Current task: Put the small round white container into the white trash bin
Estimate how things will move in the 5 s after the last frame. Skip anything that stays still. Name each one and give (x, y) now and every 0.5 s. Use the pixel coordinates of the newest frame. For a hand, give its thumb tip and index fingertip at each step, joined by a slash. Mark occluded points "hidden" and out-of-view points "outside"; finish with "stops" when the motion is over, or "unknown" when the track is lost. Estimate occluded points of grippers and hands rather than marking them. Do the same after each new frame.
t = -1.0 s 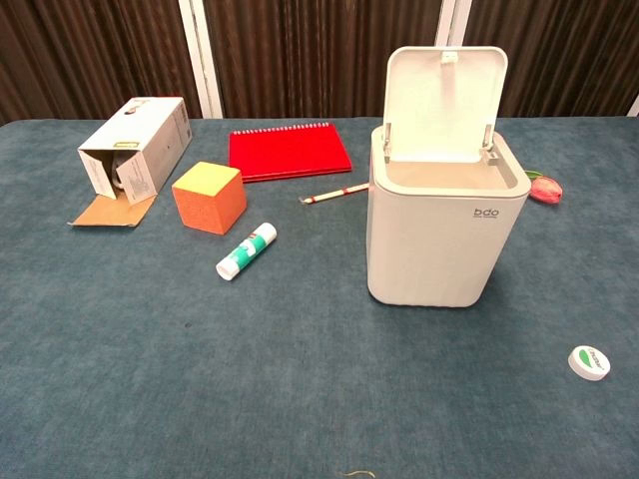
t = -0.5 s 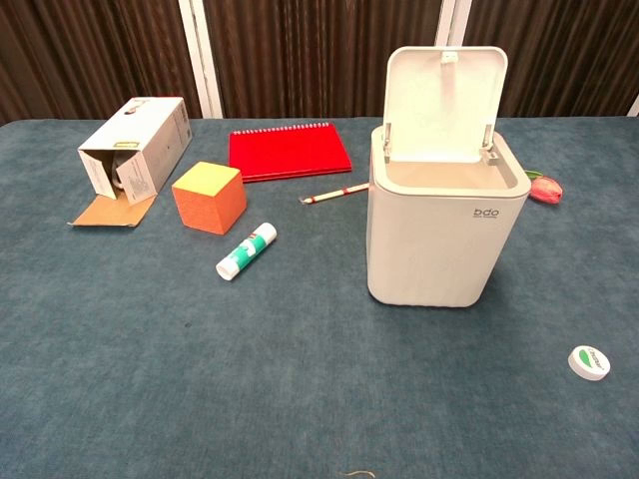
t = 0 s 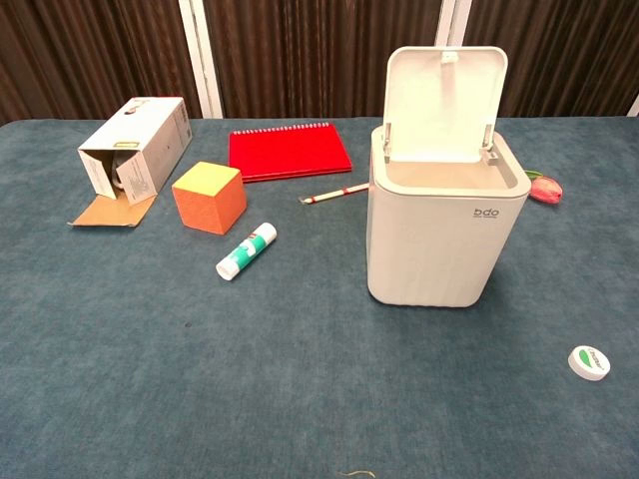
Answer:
small round white container: (589, 363) (589, 363) (589, 363) (589, 363) (590, 364) (599, 347) (621, 255) (590, 134) (486, 136) hidden hidden
black and white robot hand: outside (637, 359)/(611, 307) (628, 378)/(584, 326) (617, 387)/(580, 341) (608, 387)/(583, 351) (606, 367)/(592, 334) (625, 278)/(615, 237) (588, 157)/(588, 115) (486, 155)/(483, 118) (479, 171)/(454, 114) (537, 125)/(508, 43)

